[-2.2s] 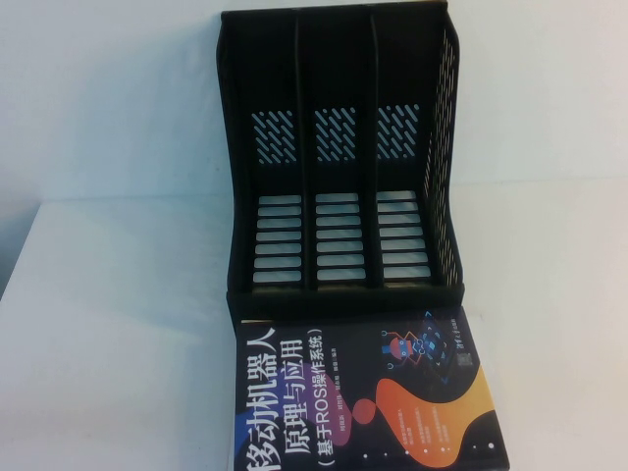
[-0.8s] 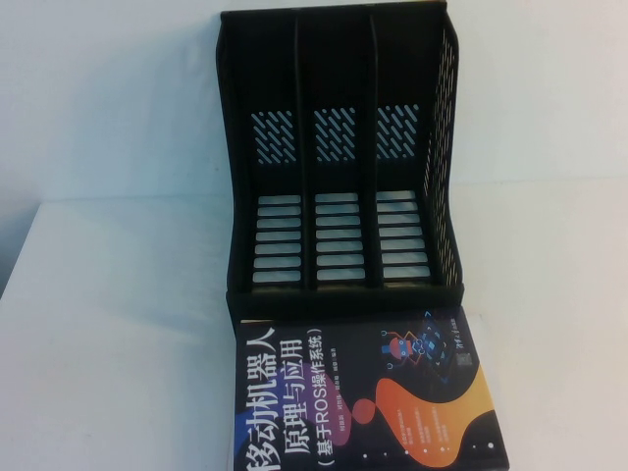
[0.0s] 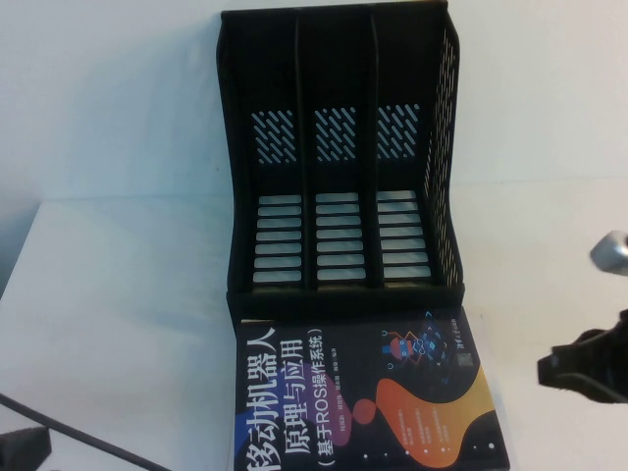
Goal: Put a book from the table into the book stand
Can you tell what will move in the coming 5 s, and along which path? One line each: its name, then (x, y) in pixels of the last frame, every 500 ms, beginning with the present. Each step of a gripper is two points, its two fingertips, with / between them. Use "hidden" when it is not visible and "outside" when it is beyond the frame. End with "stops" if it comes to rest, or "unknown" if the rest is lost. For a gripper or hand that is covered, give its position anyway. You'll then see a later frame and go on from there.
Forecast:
dark book with orange and purple cover art: (361, 394) (361, 394) (361, 394) (357, 395) (328, 395) (309, 398) (308, 399) (308, 399) (308, 399) (306, 395) (303, 401)
robot's left gripper: (58, 441)/(58, 441) (87, 441)/(88, 441) (88, 441)/(88, 441) (89, 437)/(89, 437) (89, 437)/(89, 437) (93, 441)/(93, 441) (100, 459)/(100, 459) (97, 454)/(97, 454) (90, 424)/(90, 424) (92, 427)/(92, 427) (113, 446)/(119, 445)
robot's right gripper: (545, 375)/(545, 375) (489, 402)/(489, 402) (501, 400)/(501, 400) (492, 404)/(492, 404) (469, 396)/(469, 396) (442, 395)/(442, 395) (459, 396)/(459, 396) (456, 405)/(456, 405) (453, 405)/(453, 405) (434, 393)/(434, 393) (463, 314)/(463, 314)

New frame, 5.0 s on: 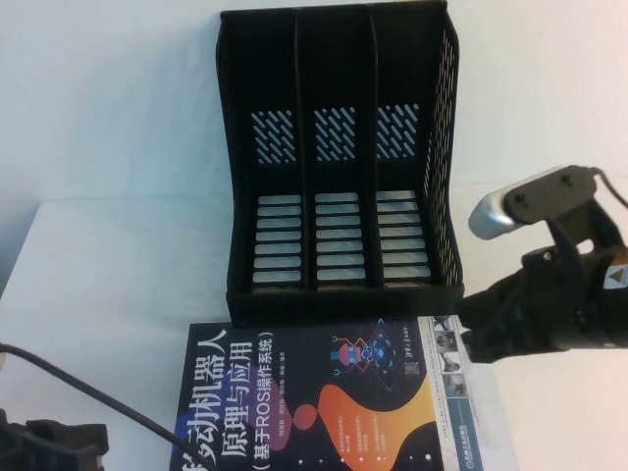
dark book with orange and purple cover art: (303, 401) (303, 401) (303, 401) (303, 401) (303, 401) (303, 401) (303, 401) (303, 401) (314, 397) (280, 392) (241, 326)
robot's left gripper: (113, 446)/(119, 445) (155, 421)/(196, 409) (159, 394)/(192, 373) (164, 399)/(189, 373) (175, 426)/(198, 396) (201, 418)/(214, 387) (226, 431)/(241, 405) (239, 437)/(255, 414) (252, 424)/(256, 416) (218, 404)/(222, 398) (203, 358)/(208, 354)
robot's right gripper: (463, 314)/(463, 314) (598, 313)/(598, 313) outside outside outside outside outside outside stops

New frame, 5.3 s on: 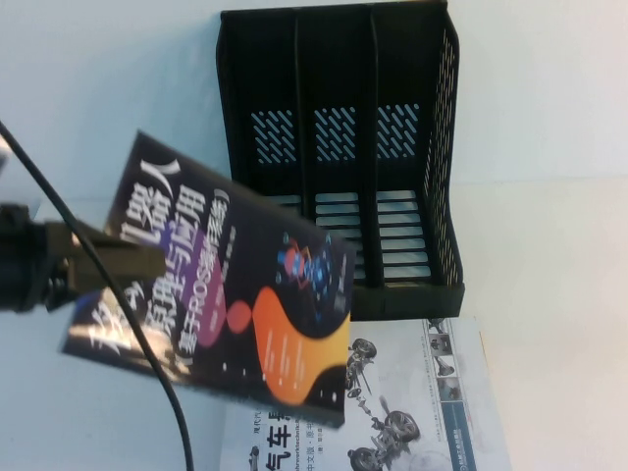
dark book with orange and purple cover art: (218, 287) (241, 155) (289, 93) (241, 98) (248, 98) (279, 112) (286, 101) (295, 118) (316, 123) (321, 129) (323, 137)
robot's left gripper: (180, 275)/(187, 271) (216, 121)/(225, 116) (252, 65)/(263, 62) (239, 53)/(251, 53) (246, 54)/(258, 53) (275, 74)/(286, 72) (273, 52)/(283, 49) (285, 91)/(295, 88) (325, 108)/(335, 107) (314, 119)/(325, 118) (318, 136)/(328, 135)

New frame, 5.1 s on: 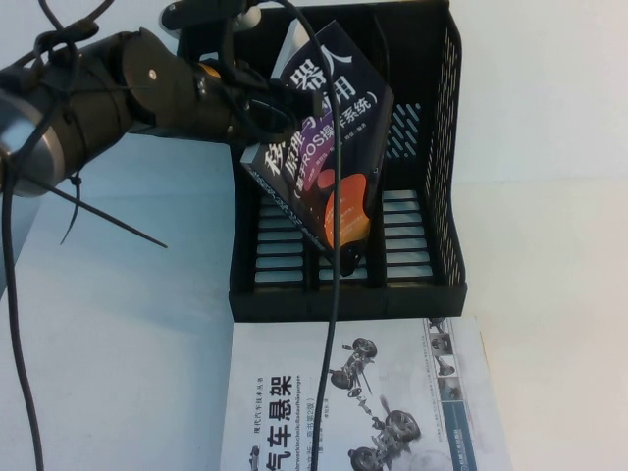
dark book with orange and purple cover art: (324, 139) (289, 132) (293, 135) (274, 113) (265, 111) (285, 152) (282, 177) (272, 177) stops
black three-slot book stand: (343, 165) (330, 166) (327, 166) (317, 167) (296, 168) (287, 169) stops
robot's left gripper: (318, 138)/(328, 137) (270, 119)/(282, 117) (281, 126)/(291, 123) (256, 120)/(267, 117) (235, 58)/(247, 53) (293, 137)/(304, 136) (276, 113)/(328, 112) (211, 28)/(212, 28) (145, 53)/(146, 53) (145, 186)/(145, 186) (141, 238)/(141, 238)

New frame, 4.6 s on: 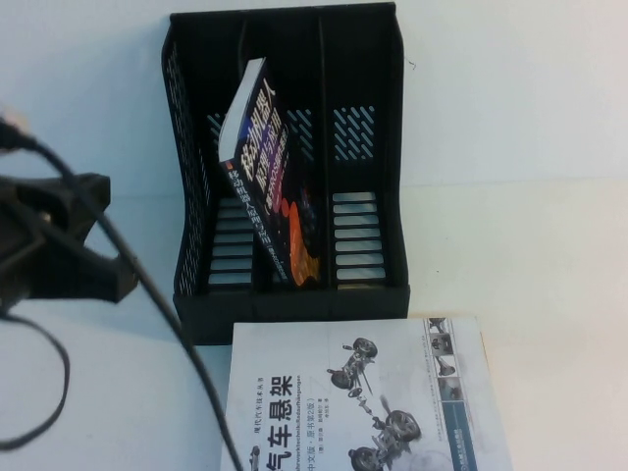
robot's left gripper: (143, 201)/(143, 201) (141, 237)/(141, 237) (123, 239)/(123, 239) outside outside outside outside outside outside stops

